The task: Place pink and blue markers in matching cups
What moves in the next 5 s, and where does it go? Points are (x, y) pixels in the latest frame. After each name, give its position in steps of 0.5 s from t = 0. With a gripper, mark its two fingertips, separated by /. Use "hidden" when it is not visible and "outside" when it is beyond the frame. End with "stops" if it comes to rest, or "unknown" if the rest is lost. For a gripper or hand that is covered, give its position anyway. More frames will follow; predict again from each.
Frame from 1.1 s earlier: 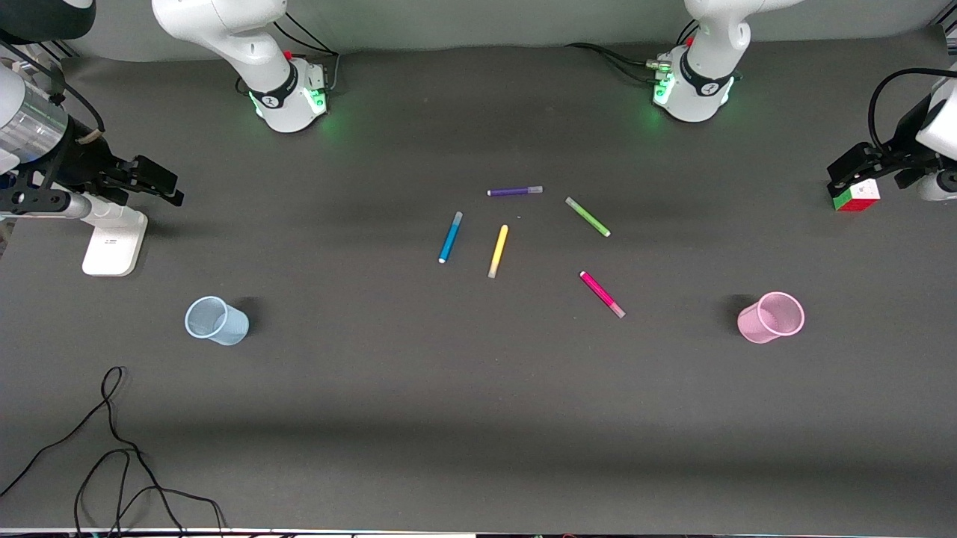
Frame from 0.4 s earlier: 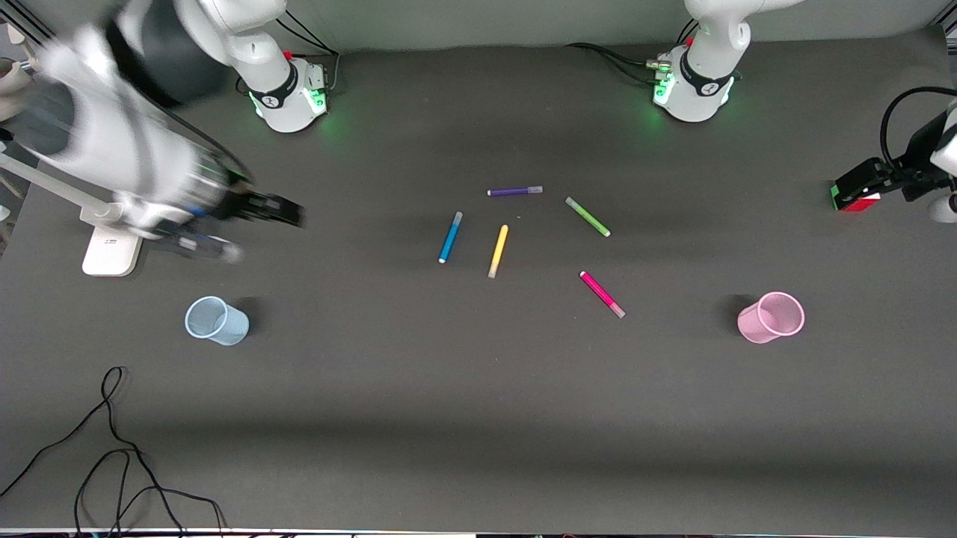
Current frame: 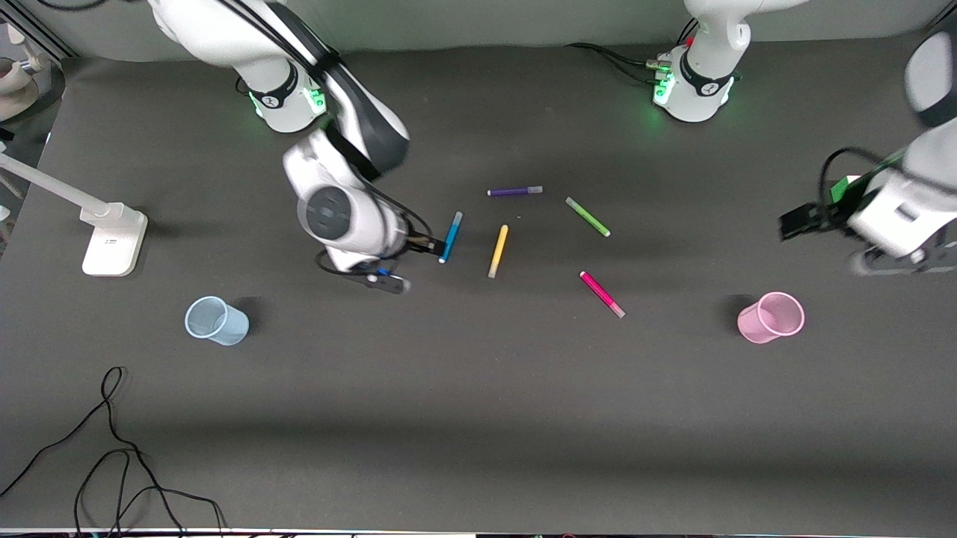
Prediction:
blue marker: (450, 238) (450, 238) (450, 238) (446, 243) (366, 265) (214, 303) (208, 315) (203, 326) (205, 328) (209, 326) (214, 324)
pink marker: (601, 294) (601, 294) (601, 294) (601, 294) (601, 294) hidden hidden (742, 288) (752, 292) (765, 297) (779, 302)
robot's left gripper: (787, 235)/(844, 231) (708, 300)/(756, 290) (605, 310)/(642, 293) (583, 290)/(613, 271) (580, 287)/(600, 272) (580, 282)/(589, 275) (585, 282)/(591, 277) (699, 273)/(707, 268) (781, 278)/(785, 272) (780, 286)/(782, 279) (778, 285)/(779, 278)
robot's right gripper: (394, 237)/(434, 248) (422, 244)/(454, 255) (438, 247)/(456, 254) (441, 254)/(447, 256) (349, 283)/(356, 285) (200, 316)/(208, 317) (174, 334)/(183, 333) (183, 343)/(192, 342) (166, 344)/(205, 340) (164, 327)/(212, 324) (121, 255)/(173, 249)

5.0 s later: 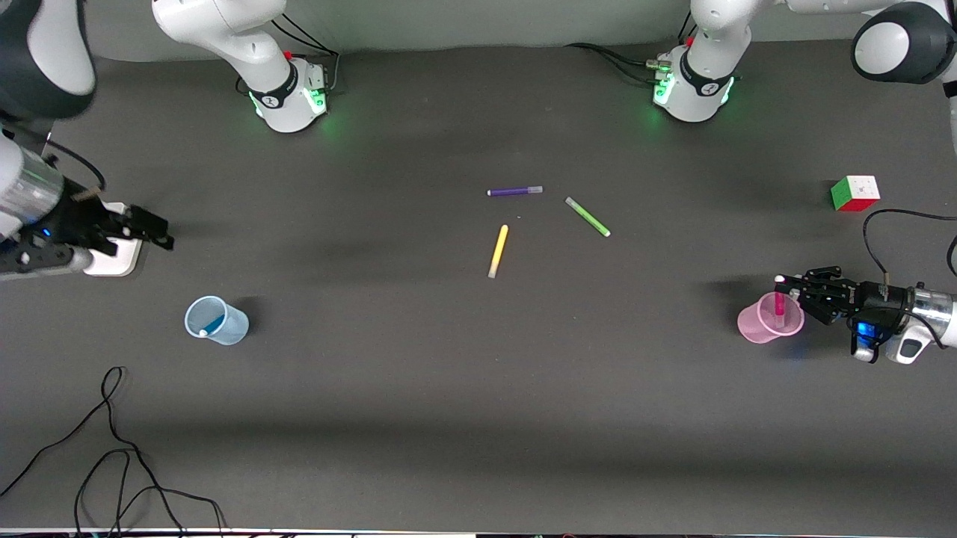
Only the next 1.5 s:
robot's left gripper: (777, 285)/(779, 278) (788, 296)/(793, 274) (835, 293)/(870, 276) (846, 257)/(903, 245)
robot's right gripper: (120, 254)/(172, 248) (119, 232)/(174, 226) (111, 231)/(167, 227) (110, 230)/(165, 226)

